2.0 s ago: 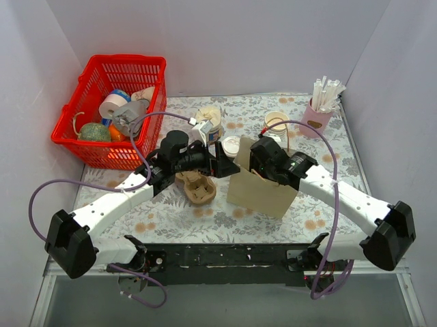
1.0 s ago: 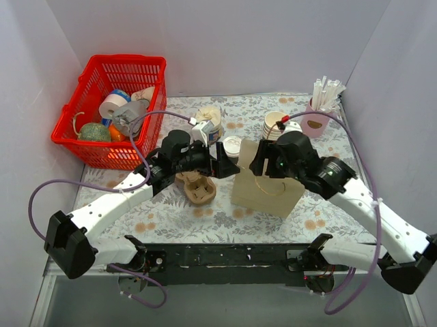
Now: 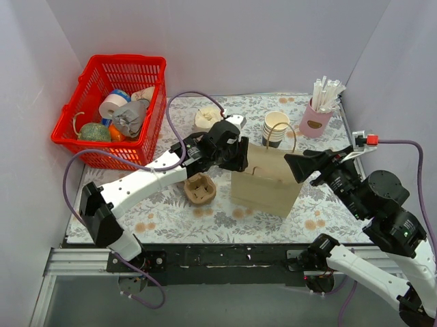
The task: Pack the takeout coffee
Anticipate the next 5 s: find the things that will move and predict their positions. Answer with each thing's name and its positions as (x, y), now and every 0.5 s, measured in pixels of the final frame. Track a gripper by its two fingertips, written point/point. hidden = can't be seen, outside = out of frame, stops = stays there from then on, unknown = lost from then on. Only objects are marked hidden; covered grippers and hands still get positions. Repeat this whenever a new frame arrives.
brown paper bag: (266, 180) (268, 185) (279, 197) (271, 207) stops
cardboard cup carrier: hidden (264, 187) (270, 200) (264, 213) stops
robot's left gripper: (236, 162)/(246, 164) (251, 151)/(252, 151) (255, 167)/(256, 167) (236, 173)/(254, 175) (209, 163)/(237, 163) (182, 183)/(207, 181) (175, 188)/(198, 185) (171, 190)/(194, 186) stops
robot's right gripper: (286, 153)/(303, 150) (295, 155)/(314, 155) (315, 154)/(333, 152) (300, 148)/(320, 145) (283, 124)/(310, 126) (249, 108)/(267, 102) (239, 128)/(251, 123) (234, 140)/(244, 135) (235, 142)/(243, 139) (236, 145)/(239, 143) (236, 143)/(239, 142)

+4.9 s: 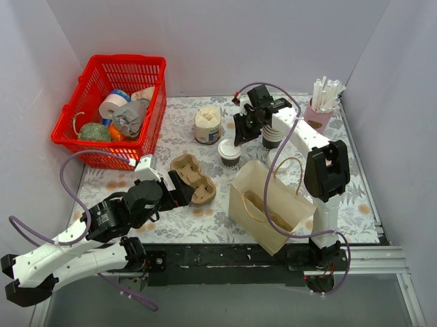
brown paper bag: (270, 206) (270, 206) (270, 206) (270, 206) (265, 200) (257, 186) (257, 180) stops
black coffee cup with white lid: (229, 152) (233, 134) (250, 128) (268, 121) (277, 114) (272, 111) (264, 119) (257, 139) (253, 153) (249, 161) (245, 169)
cardboard cup carrier: (264, 213) (264, 213) (264, 213) (264, 213) (260, 209) (255, 201) hidden hidden hidden hidden hidden
robot's left gripper: (170, 193)/(193, 188) (171, 192)/(194, 188) (183, 177)/(206, 175) (228, 166)/(251, 171) (236, 169)/(237, 169) (220, 159)/(221, 159) (214, 164)/(232, 154) (200, 163)/(221, 150) (179, 168)/(201, 155) (178, 173)/(201, 160) (181, 175)/(204, 164)
robot's right gripper: (236, 144)/(239, 143) (240, 128)/(244, 127) (257, 103)/(261, 103) (289, 116)/(293, 116) (292, 116)/(296, 117) (288, 108)/(292, 109) (279, 117)/(282, 117) (273, 135)/(276, 136) (269, 149)/(272, 151) (261, 157)/(264, 158) (256, 164)/(260, 165)

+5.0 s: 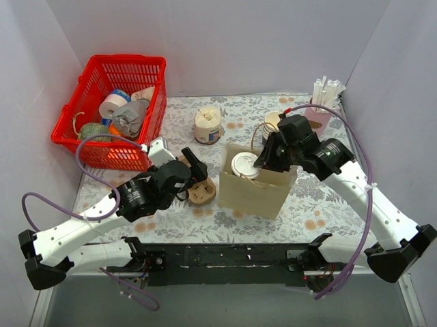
brown paper bag: (257, 180) (257, 180) (253, 179) (250, 179) (248, 180) (247, 181) (247, 181) (248, 180) (249, 180) stops
black coffee cup with white lid: (245, 169) (241, 177) (238, 179) (235, 180) (233, 183) hidden hidden hidden hidden (234, 183) (234, 183)
robot's left gripper: (181, 176)/(205, 165) (182, 178)/(205, 167) (189, 179)/(213, 171) (195, 181)/(219, 174) stops
robot's right gripper: (256, 164)/(260, 165) (251, 175)/(255, 176) (249, 180)/(253, 181) (243, 177)/(247, 178) (240, 181)/(244, 182) (242, 186)/(246, 186) (242, 187)/(246, 187) (242, 185)/(246, 186) (241, 180)/(247, 181) (242, 168)/(252, 170) (248, 151)/(260, 153)

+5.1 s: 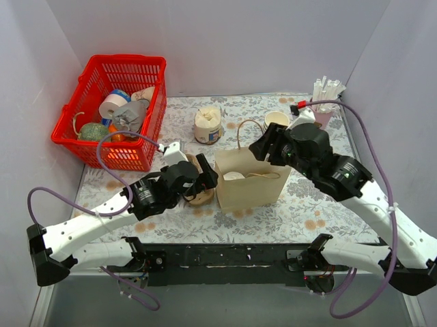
robot's left gripper: (192, 181)/(216, 174) (181, 180)/(205, 171) (174, 187)/(198, 177) (171, 195)/(195, 186) (170, 197)/(195, 189) (169, 197)/(194, 189) (169, 197)/(194, 189) (168, 197)/(193, 189) (169, 197)/(193, 189) (168, 196)/(193, 187) (170, 193)/(194, 184)
robot's right gripper: (251, 145)/(266, 148) (273, 94)/(300, 96) (305, 68)/(328, 74) (312, 93)/(327, 96) (316, 94)/(329, 96) (315, 100)/(328, 102) (318, 102)/(327, 103) (320, 103)/(325, 104) (323, 105)/(323, 105) (329, 95)/(329, 95) (337, 72)/(337, 72)

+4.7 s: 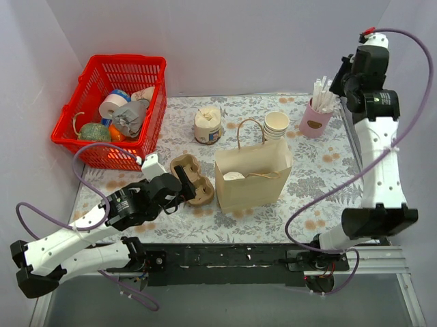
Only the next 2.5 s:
white wrapped straw: (328, 101) (314, 100) (292, 120) (282, 139) (277, 158) hidden
robot's right gripper: (338, 81)/(338, 81) (320, 78)/(320, 78) (304, 100)/(304, 100) (292, 119)/(292, 119) (286, 128)/(291, 129) (286, 126)/(301, 130)

